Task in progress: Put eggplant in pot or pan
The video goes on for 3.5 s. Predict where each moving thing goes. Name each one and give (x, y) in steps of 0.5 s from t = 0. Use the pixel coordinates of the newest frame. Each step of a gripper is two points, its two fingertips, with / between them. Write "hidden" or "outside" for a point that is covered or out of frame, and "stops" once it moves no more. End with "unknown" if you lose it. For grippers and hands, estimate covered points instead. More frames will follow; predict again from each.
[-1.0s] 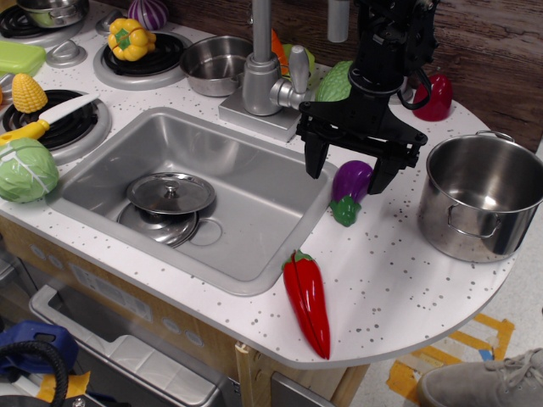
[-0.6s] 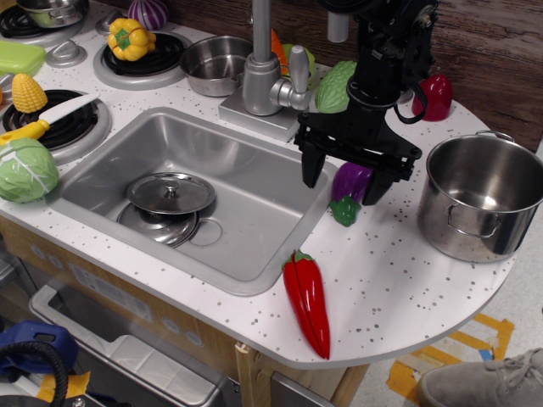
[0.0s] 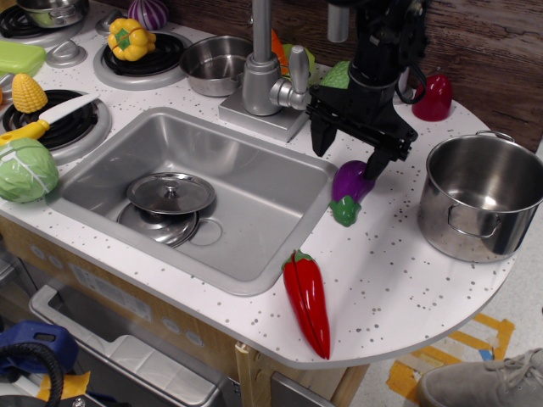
purple toy eggplant: (350, 190) (350, 189) (348, 189) (348, 192) (347, 195) (344, 194) (345, 170) (396, 140)
black robot gripper: (320, 155)/(369, 179) (327, 160)/(373, 185) (325, 168)/(371, 192) (325, 174)/(369, 193) (324, 179)/(368, 194) (321, 178)/(364, 193) (321, 153)/(366, 171) (367, 121)/(417, 139)

